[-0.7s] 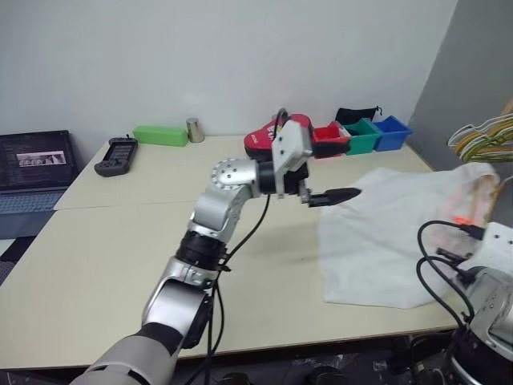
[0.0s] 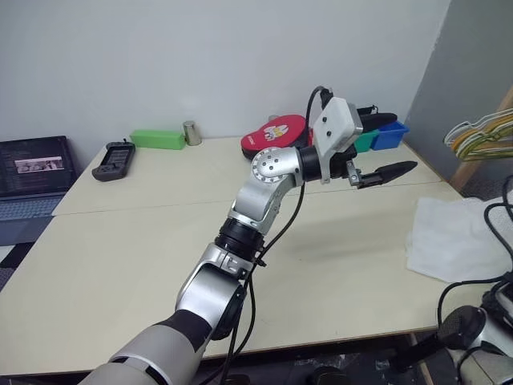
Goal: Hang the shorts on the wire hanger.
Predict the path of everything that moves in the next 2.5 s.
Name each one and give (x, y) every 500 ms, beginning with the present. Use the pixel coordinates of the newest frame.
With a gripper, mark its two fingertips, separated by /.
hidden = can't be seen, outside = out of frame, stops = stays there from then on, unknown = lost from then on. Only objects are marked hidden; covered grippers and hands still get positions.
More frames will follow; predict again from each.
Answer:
white shorts: (471, 240) (479, 238) (474, 238) (472, 239) (472, 240) (485, 253)
left gripper: (398, 117)/(418, 164) (398, 115)/(418, 162) (394, 116)/(413, 163) (388, 115)/(407, 162) (348, 126)/(370, 165) (218, 176)/(256, 185)

